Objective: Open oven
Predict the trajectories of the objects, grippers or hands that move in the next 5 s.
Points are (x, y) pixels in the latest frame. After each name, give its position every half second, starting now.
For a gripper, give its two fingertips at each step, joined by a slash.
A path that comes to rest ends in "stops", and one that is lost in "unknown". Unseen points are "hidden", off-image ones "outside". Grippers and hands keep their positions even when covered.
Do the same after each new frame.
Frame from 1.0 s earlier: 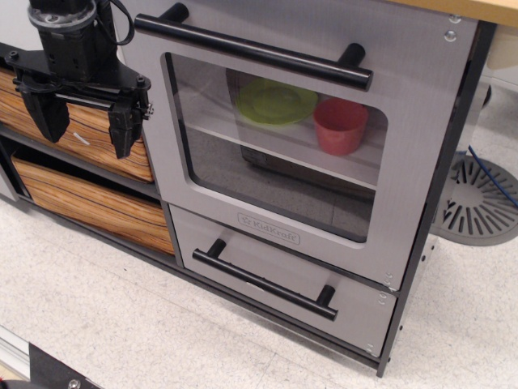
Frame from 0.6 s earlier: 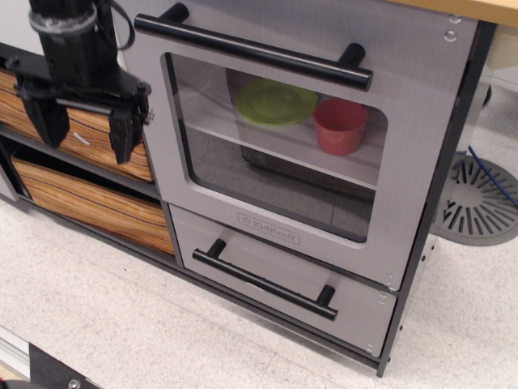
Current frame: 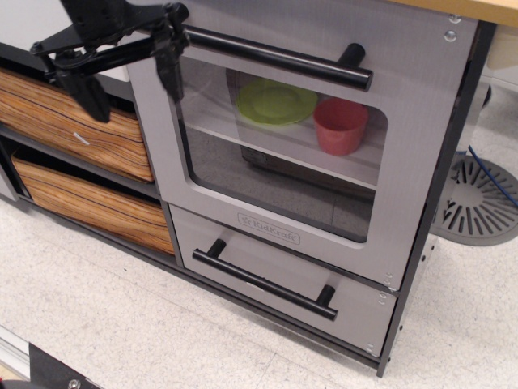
gray oven door with window and black handle: (283, 130) (283, 130) (283, 130) (274, 135) (268, 139) (261, 144) (257, 147) (253, 150) (240, 168) (240, 216) (240, 218)
black robot gripper: (105, 122)/(177, 102) (137, 71)/(201, 33) (172, 73)/(231, 33) (170, 94)/(229, 55) (157, 95)/(222, 57) (123, 59)/(197, 27) outside outside outside (129, 84)/(207, 74) (204, 151)/(279, 136)

